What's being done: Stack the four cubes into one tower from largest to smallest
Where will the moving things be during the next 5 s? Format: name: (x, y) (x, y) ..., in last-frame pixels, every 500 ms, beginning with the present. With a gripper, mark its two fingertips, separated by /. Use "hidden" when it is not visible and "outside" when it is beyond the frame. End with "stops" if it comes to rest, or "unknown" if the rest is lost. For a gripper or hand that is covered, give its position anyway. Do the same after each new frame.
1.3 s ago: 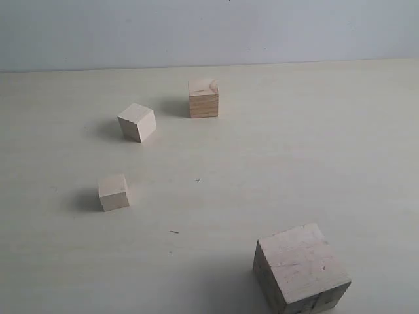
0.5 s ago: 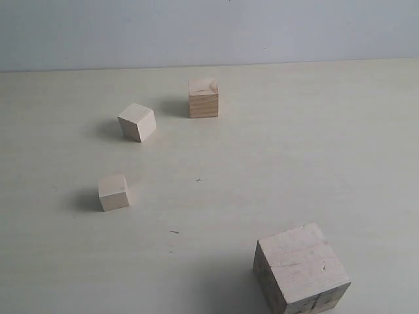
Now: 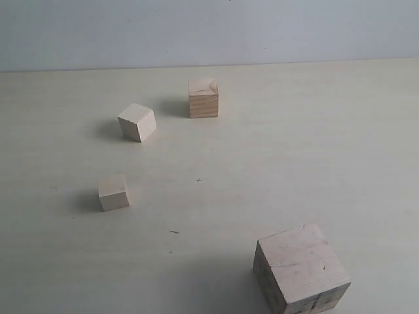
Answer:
largest wooden cube: (301, 271) (301, 271) (301, 271) (301, 271) (301, 271) (301, 271) (301, 271) (301, 271) (301, 271) (300, 270) (293, 267)
robot's right gripper: outside outside outside (349, 149)/(349, 149) (292, 145)/(340, 128) (281, 145)/(354, 128) (239, 116)/(312, 122) (266, 237)/(345, 236) (269, 214)/(345, 214) (273, 237)/(345, 230) (267, 230)/(326, 229)

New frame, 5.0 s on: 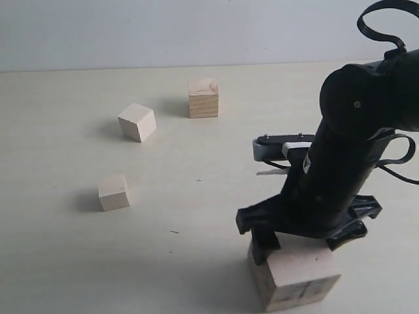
largest wooden cube: (293, 267) (277, 232) (261, 196) (245, 161) (245, 151) (245, 147) (245, 147) (244, 146) stops
robot's right gripper: (267, 230)/(326, 229) (232, 154)/(282, 155) (247, 126)/(295, 127) (241, 119)/(287, 127) (244, 110)/(289, 118) (243, 108)/(289, 114) (243, 107)/(289, 114) (237, 106)/(293, 113) (239, 103)/(296, 106) (223, 38)/(284, 40) (383, 5)/(384, 5)

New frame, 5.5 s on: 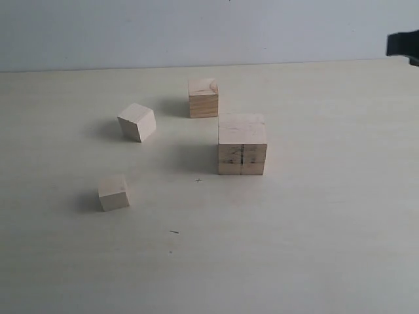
robot's left gripper: outside outside outside outside outside (20, 19)/(21, 19) (183, 53)/(199, 57) (185, 58)/(234, 51) (166, 76)/(215, 79) (181, 77)/(227, 68) (177, 62)/(220, 53)

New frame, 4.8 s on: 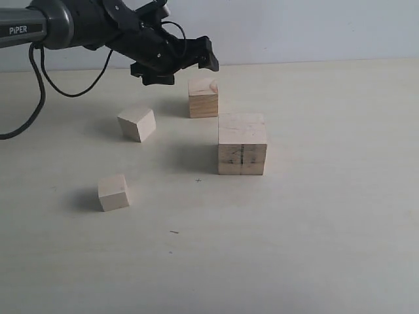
second-largest wooden cube with orange grain: (204, 98) (204, 98) (204, 98) (204, 98) (204, 98) (204, 98) (205, 98) (194, 97) (176, 77) (197, 44) (239, 48)
robot's left gripper: (175, 71)/(217, 55) (179, 74)/(222, 68) (183, 83)/(225, 82) (180, 87)/(221, 90) (171, 93)/(212, 100) (189, 71)/(233, 74) (192, 88)/(223, 93) (185, 88)/(215, 96) (156, 67)/(187, 77) (181, 28)/(197, 40) (241, 35)/(236, 71)

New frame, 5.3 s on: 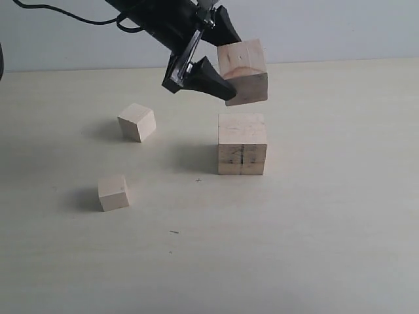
second-largest wooden cube with orange grain: (243, 73) (243, 82) (240, 92) (244, 101) (245, 107) (245, 113) stops
robot's left gripper: (244, 44)/(234, 83) (250, 60)/(250, 92) (231, 68)/(230, 98) (239, 77)/(237, 106) (242, 90)/(239, 119) (242, 79)/(241, 118) (192, 38)/(205, 72) (178, 17)/(178, 17) outside outside outside
robot's right gripper: outside outside outside outside outside outside outside outside outside (402, 153)/(402, 153) (370, 74)/(370, 74)

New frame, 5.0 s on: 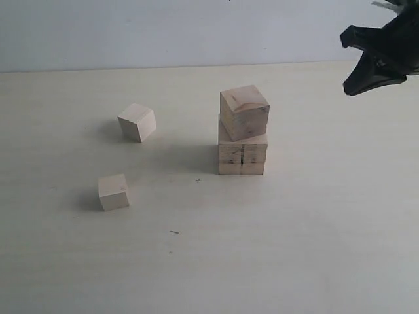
robot's left gripper: outside outside outside outside (80, 63)/(80, 63) (198, 73)/(198, 73) (198, 91)/(198, 91) (219, 116)/(219, 116) (219, 112)/(220, 112) (221, 110)/(221, 110) (176, 65)/(177, 65)
robot's right gripper: (369, 73)/(370, 73) (305, 78)/(305, 78) (282, 103)/(282, 103) (283, 108)/(283, 108) (292, 87)/(293, 87) (293, 91)/(294, 91) (287, 94)/(287, 94) (285, 91)/(285, 91) (285, 91)/(285, 91) (290, 85)/(290, 85) (332, 63)/(333, 63)

